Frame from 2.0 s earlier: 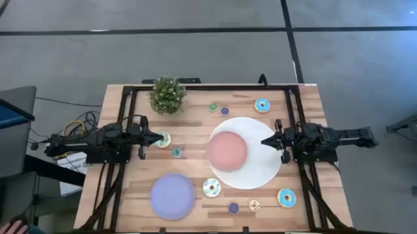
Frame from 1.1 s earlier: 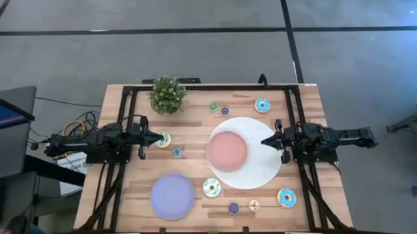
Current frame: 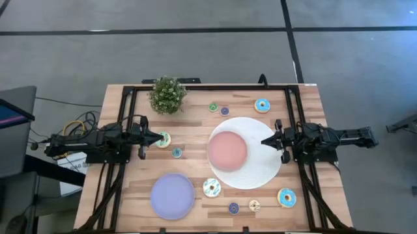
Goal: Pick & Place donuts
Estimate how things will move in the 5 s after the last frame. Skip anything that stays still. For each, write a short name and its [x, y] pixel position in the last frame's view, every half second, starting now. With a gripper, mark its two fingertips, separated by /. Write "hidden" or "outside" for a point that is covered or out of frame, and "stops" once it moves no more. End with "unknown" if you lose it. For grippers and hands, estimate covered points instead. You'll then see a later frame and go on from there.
robot's right gripper: [261, 143]/[261, 143] [261, 143]/[261, 143] [261, 142]/[261, 142] [264, 114]/[264, 114] [260, 94]/[260, 93] [257, 101]/[266, 100] [261, 105]/[272, 105] [262, 107]/[273, 106] [260, 105]/[270, 105] [260, 106]/[269, 106] [260, 108]/[266, 107]

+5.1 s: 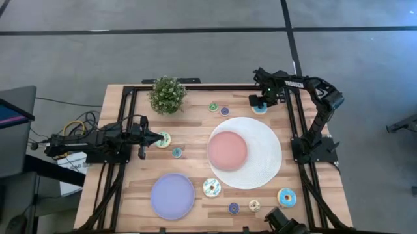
large blue frosted donut: [259, 107] [250, 120] [241, 134] [236, 145] [237, 149] stops
robot's right gripper: [261, 108]/[266, 108] [259, 106]/[264, 105] [238, 129]/[242, 126] [238, 146]/[241, 143] [238, 148]/[242, 144] [239, 148]/[242, 144] [238, 149]/[242, 144] [239, 146]/[243, 141] [251, 141]/[253, 136] [257, 139]/[258, 135] [256, 138]/[258, 135]

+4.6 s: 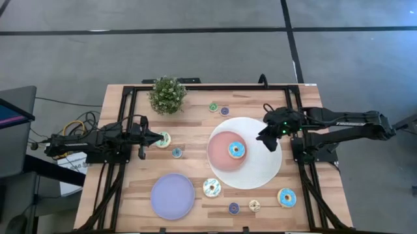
robot's left gripper: [164, 137]/[164, 137] [163, 137]/[163, 137] [177, 135]/[177, 135] [191, 133]/[191, 134] [189, 146]/[193, 151] [173, 146]/[180, 156] [177, 145]/[181, 156] [176, 146]/[180, 157] [175, 151]/[179, 161] [177, 151]/[180, 159] [172, 159]/[178, 166]
robot's right gripper: [257, 138]/[258, 135] [256, 138]/[258, 135] [256, 138]/[258, 135] [262, 140]/[264, 137] [265, 142]/[267, 138] [263, 141]/[265, 138] [260, 139]/[263, 137] stops

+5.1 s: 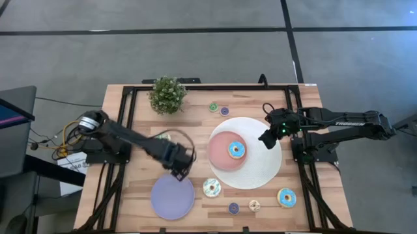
robot's left gripper: [169, 165]/[176, 171] [158, 191]/[166, 195] [156, 190]/[164, 195] [156, 191]/[163, 198] [155, 191]/[162, 199] [155, 190]/[163, 199] [161, 187]/[169, 196] [181, 170]/[188, 180] [208, 159]/[208, 160] [193, 167]/[193, 167] [176, 160]/[176, 160]
robot's right gripper: [259, 139]/[261, 137] [259, 139]/[261, 137] [259, 139]/[261, 137] [259, 139]/[261, 136] [257, 138]/[259, 136] [257, 138]/[259, 136] [257, 138]/[259, 136] [257, 131]/[259, 129] [258, 130]/[260, 128] [267, 150]/[271, 148] [278, 183]/[282, 182]

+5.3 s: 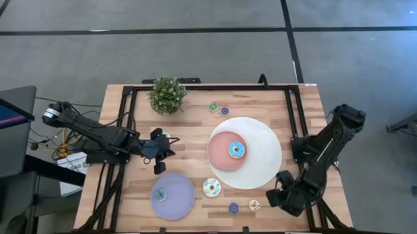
large blue frosted donut: hidden hidden hidden hidden [256, 160] [219, 137] [221, 142] stops
robot's right gripper: [277, 200]/[284, 198] [277, 202]/[287, 199] [276, 202]/[282, 199] [275, 201]/[279, 199] [239, 166]/[242, 165] [211, 145]/[214, 143] [215, 146]/[218, 143] [218, 147]/[221, 144] stops

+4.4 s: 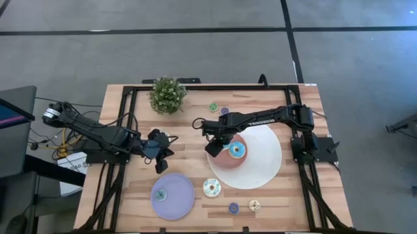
robot's left gripper: [174, 153]/[174, 153] [174, 153]/[174, 153] [174, 153]/[174, 153] [174, 150]/[174, 150] [175, 143]/[175, 143] stops
robot's right gripper: [218, 148]/[221, 144] [216, 149]/[223, 143] [215, 135]/[222, 128] [224, 112]/[231, 107] [221, 114]/[228, 109] [220, 112]/[226, 107] [220, 114]/[227, 107] [218, 115]/[228, 106] [222, 118]/[233, 111] stops

